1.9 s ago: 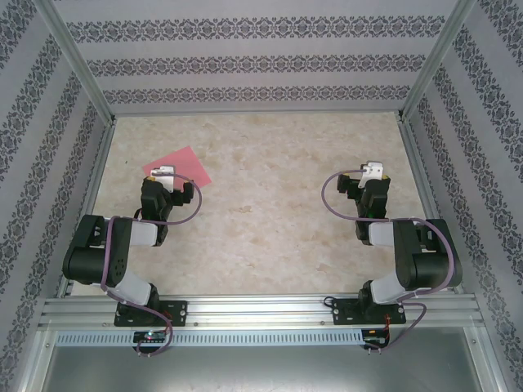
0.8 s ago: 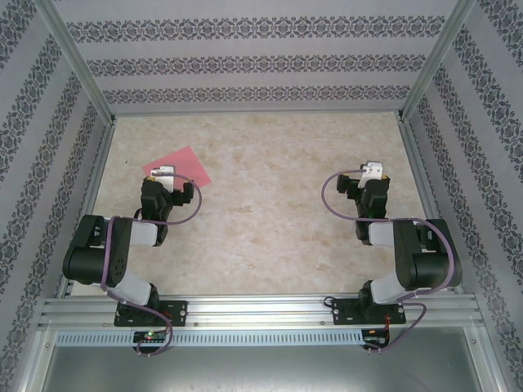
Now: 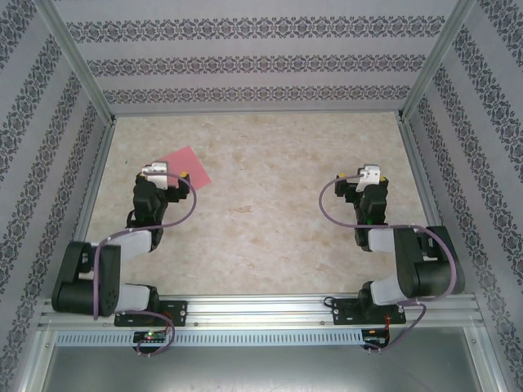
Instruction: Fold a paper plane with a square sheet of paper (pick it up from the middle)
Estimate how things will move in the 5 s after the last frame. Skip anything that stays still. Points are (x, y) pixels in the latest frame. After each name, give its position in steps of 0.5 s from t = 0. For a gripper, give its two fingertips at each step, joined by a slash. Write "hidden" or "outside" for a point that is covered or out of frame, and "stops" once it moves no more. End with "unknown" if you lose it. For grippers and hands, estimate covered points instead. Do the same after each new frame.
pink square paper sheet: (176, 174) (176, 174) (176, 174) (189, 177) (203, 179) (221, 186) (241, 195) (250, 200) (259, 204) stops
robot's left gripper: (153, 173)/(182, 173) (144, 169)/(173, 163) (172, 180)/(194, 169) (180, 172)/(203, 161) (193, 175)/(214, 164) (255, 200)/(277, 196) (204, 189)/(227, 178) (186, 211)/(209, 199) (200, 210)/(222, 202) (191, 204)/(215, 196) (191, 204)/(215, 197)
robot's right gripper: (343, 174)/(372, 176) (351, 162)/(377, 175) (313, 199)/(333, 211) (282, 204)/(306, 212) (282, 200)/(307, 209) (298, 206)/(320, 219) (254, 198)/(272, 206) (237, 210)/(254, 217) (269, 214)/(287, 220) (249, 196)/(270, 198) (259, 205)/(279, 210)

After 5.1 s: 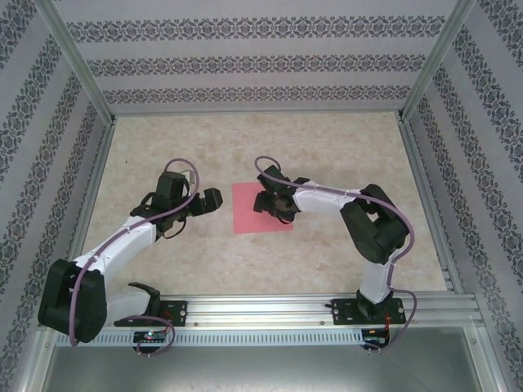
robot's right gripper: (260, 209)/(280, 214) (254, 200)/(282, 203) (249, 202)/(276, 202) (246, 205)/(273, 205) (246, 208)/(273, 209) (247, 208)/(272, 209) (247, 208)/(271, 208) (245, 207)/(272, 207) (246, 211)/(272, 213) (249, 211)/(269, 212) (251, 195)/(263, 197)

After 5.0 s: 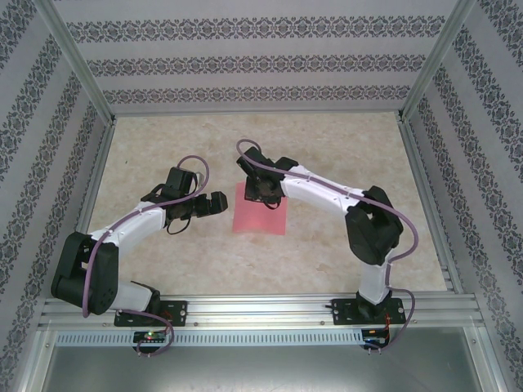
pink square paper sheet: (261, 208) (257, 208) (257, 208) (258, 209) (259, 209) (259, 208) (263, 213) (267, 217) (270, 219) stops
robot's left gripper: (199, 211)/(224, 204) (198, 211)/(223, 205) (198, 213)/(222, 207) (198, 212)/(222, 207) (198, 212)/(222, 206) (198, 211)/(222, 206) (204, 212)/(228, 206) (218, 211)/(239, 207) (223, 214)/(244, 211) stops
robot's right gripper: (251, 196)/(263, 197) (245, 200)/(271, 203) (243, 199)/(270, 202) (245, 206)/(270, 208) (253, 205)/(266, 206) (250, 193)/(259, 196) (261, 211)/(274, 216) (270, 211)/(286, 217) (275, 215)/(293, 223) (273, 213)/(292, 223) (271, 214)/(292, 223)

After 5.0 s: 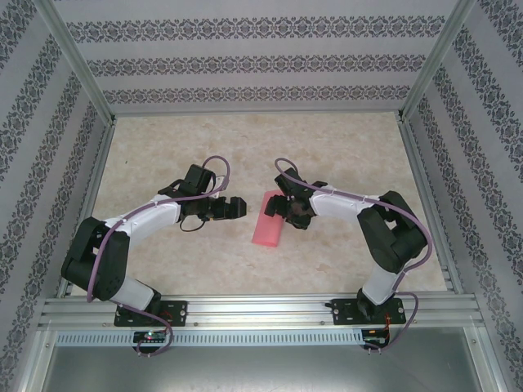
robot's left gripper: (223, 215)/(245, 212) (224, 216)/(245, 213) (224, 216)/(245, 213) (242, 213)/(250, 212) (261, 220)/(261, 219) (262, 222)/(262, 222) stops
robot's right gripper: (271, 214)/(292, 223) (271, 215)/(293, 223) (272, 215)/(294, 223) (272, 216)/(294, 224) (272, 216)/(294, 224) (272, 216)/(294, 224) (272, 215)/(294, 223) (278, 205)/(286, 209) (272, 215)/(275, 216) (276, 221)/(280, 223) (272, 215)/(276, 217)

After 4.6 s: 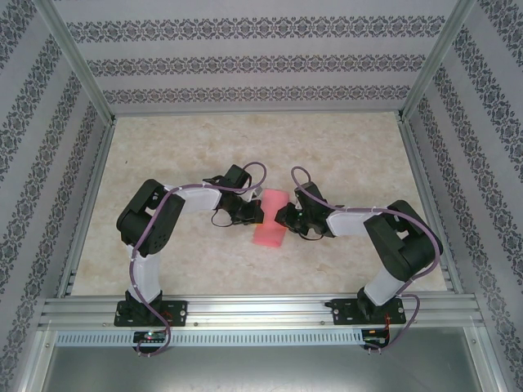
robot's right gripper: (276, 220)/(279, 223) (272, 217)/(276, 220) (278, 230)/(282, 232) (276, 236)/(279, 238) (274, 236)/(277, 238) (274, 243)/(277, 245) (273, 244)/(277, 246) (281, 210)/(284, 212) (277, 216)/(280, 218) (277, 204)/(281, 207) (281, 210)/(284, 212)

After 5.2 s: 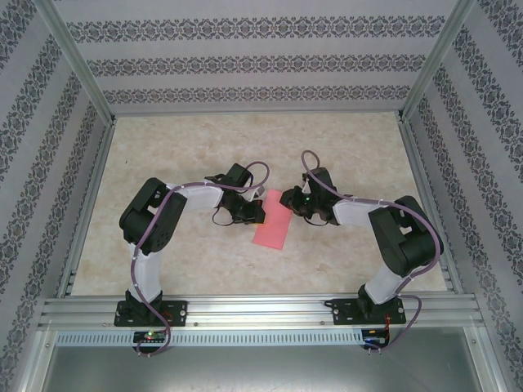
robot's right gripper: (280, 201)/(284, 204) (282, 203)/(286, 206) (285, 198)/(288, 201) (283, 186)/(287, 189) (284, 194)/(288, 197) (280, 192)/(285, 195) (279, 215)/(283, 219) (271, 221)/(275, 224) (273, 232)/(278, 235) (270, 243)/(275, 246) (289, 197)/(294, 202)

